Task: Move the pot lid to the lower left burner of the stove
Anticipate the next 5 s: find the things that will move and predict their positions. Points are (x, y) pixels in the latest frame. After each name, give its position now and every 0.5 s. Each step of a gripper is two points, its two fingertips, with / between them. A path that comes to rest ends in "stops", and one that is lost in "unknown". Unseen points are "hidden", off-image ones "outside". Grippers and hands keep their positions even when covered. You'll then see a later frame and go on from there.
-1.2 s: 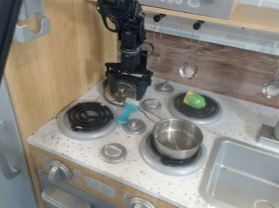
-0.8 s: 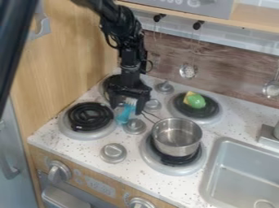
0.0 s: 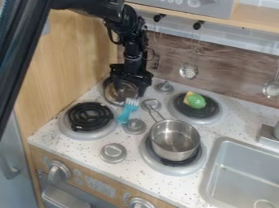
silver pot lid: (121, 92) (121, 92) (121, 92) (119, 88) (118, 84) (117, 79) (107, 91) (96, 108) (90, 117) (92, 115) (94, 112)
black robot gripper: (117, 89)/(141, 96) (103, 87)/(126, 91) (104, 89)/(126, 92) (106, 85)/(124, 87) (108, 81)/(121, 83) (110, 78)/(119, 78) (101, 91)/(109, 91) (89, 108)/(99, 108) (84, 117)/(93, 118) (87, 114)/(96, 115) (90, 108)/(101, 110)

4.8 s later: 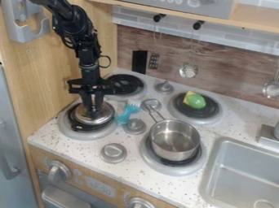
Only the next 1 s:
black robot gripper: (89, 112)/(98, 112) (90, 103)/(106, 106) (91, 94)/(114, 100)

